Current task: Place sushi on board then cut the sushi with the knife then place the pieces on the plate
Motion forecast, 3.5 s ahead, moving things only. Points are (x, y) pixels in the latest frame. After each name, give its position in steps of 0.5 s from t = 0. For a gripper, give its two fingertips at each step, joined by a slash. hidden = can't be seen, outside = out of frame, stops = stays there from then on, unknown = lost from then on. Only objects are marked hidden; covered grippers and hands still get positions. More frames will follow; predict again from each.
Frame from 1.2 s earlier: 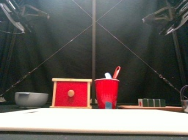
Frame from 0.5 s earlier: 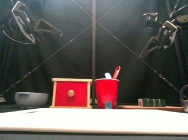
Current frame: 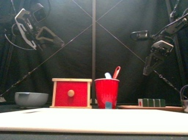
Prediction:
green toy sushi roll: (152, 103) (152, 103) (152, 103) (151, 100) (150, 94) (147, 88) (143, 83) (139, 78)
robot's left gripper: (59, 40)/(59, 39) (59, 41)/(59, 41) (58, 43)/(58, 43) (58, 43)/(58, 43) (57, 45)/(57, 45) (56, 46)/(56, 46) (55, 48)/(55, 48) (54, 46)/(54, 46)
robot's right gripper: (146, 70)/(144, 71) (152, 85)/(147, 84) (153, 92)/(147, 93) (154, 102)/(148, 102) (151, 98)/(148, 99) (149, 79)/(151, 83) (145, 68)/(153, 75) (134, 68)/(149, 75)

